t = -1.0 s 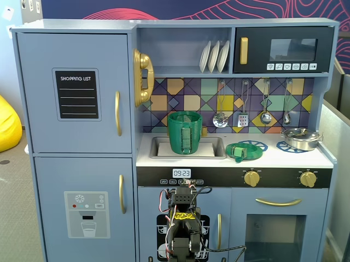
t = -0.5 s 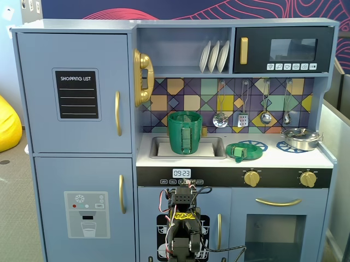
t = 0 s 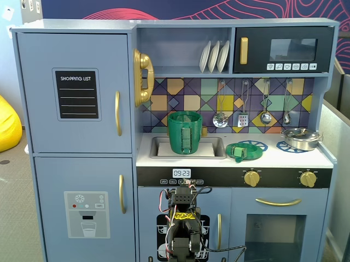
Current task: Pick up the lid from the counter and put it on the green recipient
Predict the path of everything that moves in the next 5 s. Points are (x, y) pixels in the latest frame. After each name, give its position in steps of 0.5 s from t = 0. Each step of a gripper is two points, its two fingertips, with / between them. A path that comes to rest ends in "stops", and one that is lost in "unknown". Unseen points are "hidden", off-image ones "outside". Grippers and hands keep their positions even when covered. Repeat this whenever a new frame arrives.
green round lid: (244, 151) (244, 151) (244, 151) (244, 151) (244, 151) (244, 151) (245, 151) (242, 144) (213, 110) (187, 109) (184, 113)
black robot gripper: (182, 192)/(187, 192) (182, 192)/(187, 192) (195, 184)/(202, 186) (208, 176)/(217, 180) (219, 166)/(233, 171) (226, 152)/(245, 155) (234, 151)/(248, 153) (235, 144)/(244, 146) (208, 112)/(217, 113) (184, 111)/(193, 111) (181, 114)/(191, 114)

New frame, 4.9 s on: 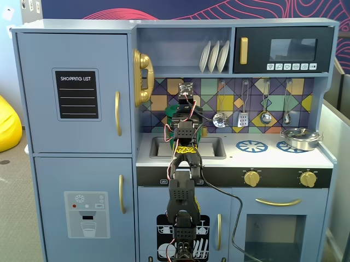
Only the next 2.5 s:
black robot gripper: (181, 113)/(190, 113) (183, 116)/(192, 116) (182, 117)/(196, 117) (166, 114)/(194, 115) (173, 147)/(191, 148) (180, 180)/(189, 181)

